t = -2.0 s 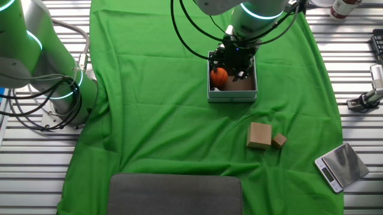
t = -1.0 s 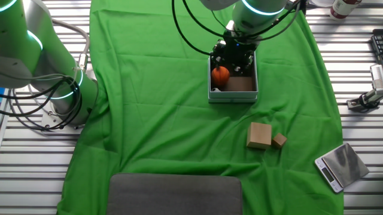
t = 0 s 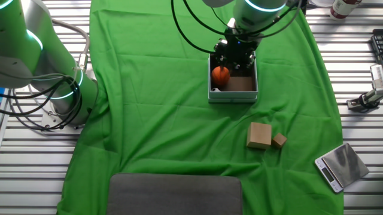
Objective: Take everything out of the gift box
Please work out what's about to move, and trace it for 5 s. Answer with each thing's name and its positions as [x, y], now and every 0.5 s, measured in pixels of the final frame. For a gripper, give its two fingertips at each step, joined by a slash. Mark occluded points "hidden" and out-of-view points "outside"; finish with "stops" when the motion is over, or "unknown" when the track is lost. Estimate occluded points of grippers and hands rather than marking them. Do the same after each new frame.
gripper: [225, 70]/[227, 71] [222, 68]/[234, 78] [225, 66]/[235, 81] [229, 65]/[234, 82] [230, 62]/[233, 79] [225, 65]/[229, 82] [222, 67]/[226, 83] [221, 68]/[226, 83] [221, 69]/[225, 81] [220, 69]/[225, 81] [223, 64]/[229, 77]

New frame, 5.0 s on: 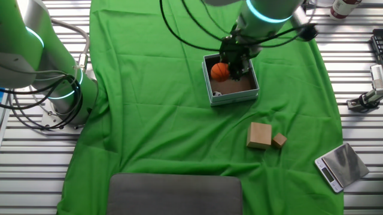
orange mini basketball: [220, 72] [225, 68] [236, 81] [245, 95] [249, 100] [249, 100] [249, 101] [250, 103] [251, 109] [253, 113] [253, 113]
gripper: [222, 65]/[228, 77] [228, 59]/[235, 71] [233, 68]/[243, 80] [247, 89]/[258, 100] [246, 91]/[259, 100] [247, 91]/[259, 100] [246, 91]/[259, 100] [247, 93]/[260, 102] [249, 101]/[262, 108] [250, 105]/[263, 112] [251, 104]/[263, 111]

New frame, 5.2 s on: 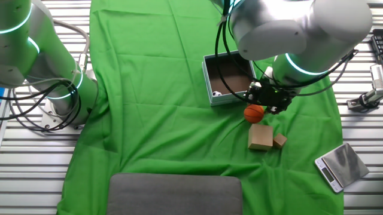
gripper: [251, 105]/[264, 111] [251, 105]/[263, 111] [248, 101]/[270, 111] [248, 87]/[269, 99] [245, 71]/[263, 83] [231, 70]/[244, 79] [228, 69]/[236, 76] [226, 71]/[231, 75] [223, 73]/[228, 76] [223, 75]/[228, 78] [226, 79]/[231, 82]

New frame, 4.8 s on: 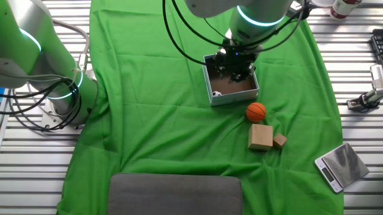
gripper: [225, 78]/[230, 82] [227, 80]/[233, 83] [225, 79]/[236, 84] [223, 79]/[234, 84] [221, 78]/[232, 84] [221, 78]/[232, 84] [222, 78]/[232, 85] [221, 78]/[232, 84] [221, 78]/[232, 85] [224, 83]/[234, 89] [225, 86]/[235, 93]

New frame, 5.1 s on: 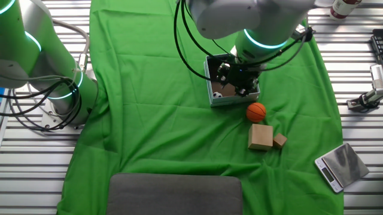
gripper: [225, 87]/[235, 94] [222, 89]/[232, 96] [218, 90]/[227, 97] [217, 91]/[227, 98] [220, 93]/[224, 96] [223, 85]/[223, 85] [226, 81]/[226, 82] [224, 77]/[230, 82] [221, 72]/[235, 85] [223, 77]/[233, 86] [225, 80]/[234, 88]

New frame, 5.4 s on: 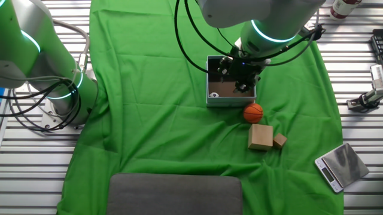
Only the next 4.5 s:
gripper: [225, 82]/[235, 90] [226, 83]/[236, 91] [224, 86]/[234, 93] [220, 87]/[229, 95] stops

